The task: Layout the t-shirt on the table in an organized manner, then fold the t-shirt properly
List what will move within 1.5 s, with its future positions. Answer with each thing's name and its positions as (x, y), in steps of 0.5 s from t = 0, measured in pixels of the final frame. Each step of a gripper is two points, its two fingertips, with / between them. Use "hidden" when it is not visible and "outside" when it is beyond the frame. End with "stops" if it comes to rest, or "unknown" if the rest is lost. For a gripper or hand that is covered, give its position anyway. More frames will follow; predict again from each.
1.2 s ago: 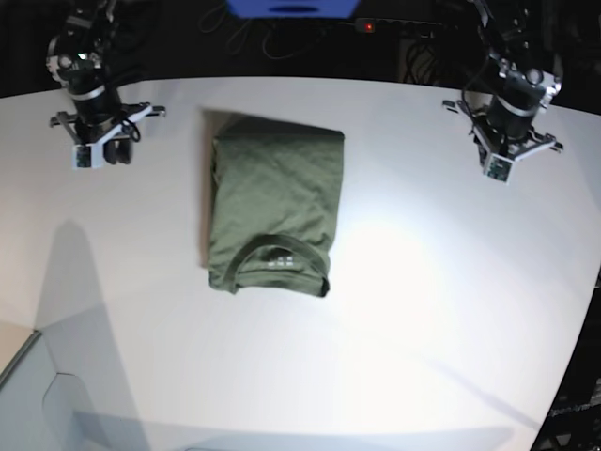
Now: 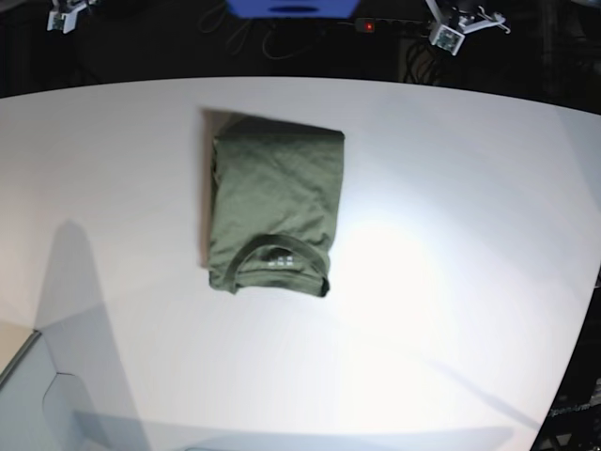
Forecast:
robot's left gripper: (427, 26)/(427, 26) outside (425, 11)/(425, 11) (413, 30)/(413, 30)
robot's right gripper: (97, 13)/(96, 13) outside (197, 1)/(196, 0) (153, 7)/(152, 7)

